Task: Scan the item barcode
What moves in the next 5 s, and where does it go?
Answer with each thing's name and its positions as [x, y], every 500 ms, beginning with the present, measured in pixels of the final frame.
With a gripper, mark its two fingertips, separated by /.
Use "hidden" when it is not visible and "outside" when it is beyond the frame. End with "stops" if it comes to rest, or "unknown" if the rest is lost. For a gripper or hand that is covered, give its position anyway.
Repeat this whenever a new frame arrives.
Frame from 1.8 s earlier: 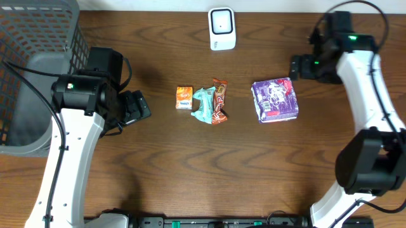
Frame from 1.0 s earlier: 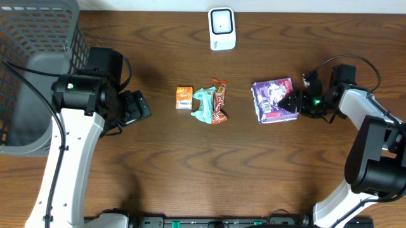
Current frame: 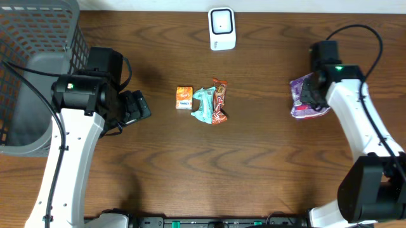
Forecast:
purple and pink packet: [311, 96] [298, 93] [283, 95] [268, 97] [268, 97] [268, 97] [267, 98] [260, 80] [244, 39] [230, 13] [247, 12]
right gripper: [303, 98]/[310, 100] [280, 109]/[287, 106] [263, 91]/[279, 89] [247, 72]/[271, 72] [292, 85]/[319, 89] [285, 96]/[304, 103] [275, 108]/[282, 110] [268, 89]/[274, 92] [250, 50]/[255, 54] [235, 26]/[239, 30] [252, 26]/[257, 30]

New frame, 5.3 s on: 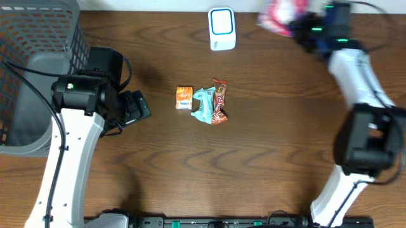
purple and pink packet: [282, 14] [382, 54] [383, 70] [385, 66] stops
right gripper: [289, 26]/[294, 30] [385, 65]/[389, 70] [386, 75]/[392, 79] [387, 73]/[396, 76] outside [305, 62]/[332, 85] [265, 70]/[294, 84] [239, 77]/[268, 86] [220, 87]/[245, 92] [213, 93]/[234, 96] [210, 98]/[229, 99]

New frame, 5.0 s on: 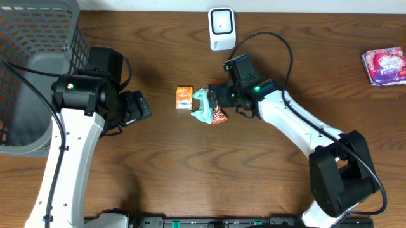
red-brown snack bar: [219, 101] [219, 101] [223, 101] [226, 101] [231, 71] [227, 36] [222, 15] [231, 21] [243, 25] [301, 42] [350, 57]
right gripper: [210, 98]/[229, 99] [212, 98]/[230, 99] [216, 102]/[228, 101] [220, 104]/[228, 102] [224, 80]/[232, 78] [220, 45]/[229, 45] [214, 23]/[223, 23] [222, 27]/[230, 27] [234, 31]/[242, 31] [291, 42]/[300, 43] [340, 53]/[349, 54]

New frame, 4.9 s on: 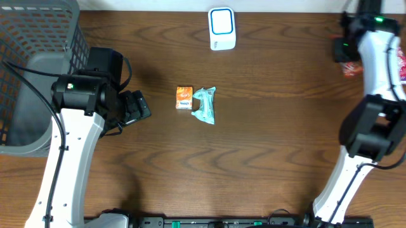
red-brown snack bar: [348, 55] [358, 65] [364, 74] [365, 79] stops
teal packet: [205, 105] [205, 105] [205, 105] [205, 105] [205, 105] [205, 105] [205, 105] [205, 105] [205, 105] [206, 104] [216, 108]
right gripper: [338, 51]/[346, 52] [351, 62]/[359, 62] [356, 69]/[367, 71] [343, 64]/[362, 68] [277, 51]/[303, 54] [214, 74]/[235, 73] [195, 89]/[218, 86] [185, 111]/[206, 106] [197, 96]/[212, 104] [199, 96]/[209, 103] [213, 104]/[222, 110]

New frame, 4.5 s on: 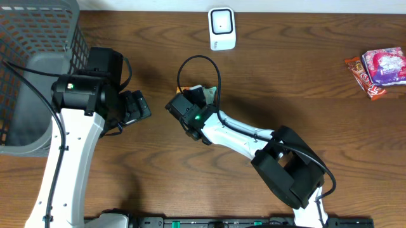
teal packet: [206, 104] [216, 108] [226, 112] [236, 116] [244, 114] [251, 113] [252, 113] [251, 112] [244, 95] [236, 38] [226, 12]
right gripper: [199, 96]/[209, 103] [213, 104]/[222, 110] [226, 112]/[234, 117] [240, 120]/[247, 124] [245, 109]/[261, 116] [250, 98]/[276, 107] [249, 98]/[275, 106] [244, 111]/[259, 114] [240, 99]/[247, 102] [231, 44]/[236, 49] [221, 18]/[226, 23]

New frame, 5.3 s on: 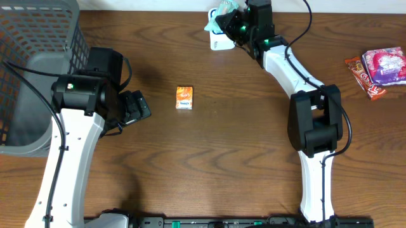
teal packet: [221, 14] [278, 39] [335, 65] [392, 91] [393, 98] [393, 106] stops
right gripper: [216, 20]/[221, 24] [274, 41]/[279, 47] [331, 62]/[337, 69] [388, 83]/[395, 92] [383, 64]/[396, 82] [379, 44]/[398, 73] [278, 50]/[307, 66] [207, 67]/[231, 74] [189, 82]/[208, 87] [184, 94]/[199, 98] [185, 96]/[195, 99]

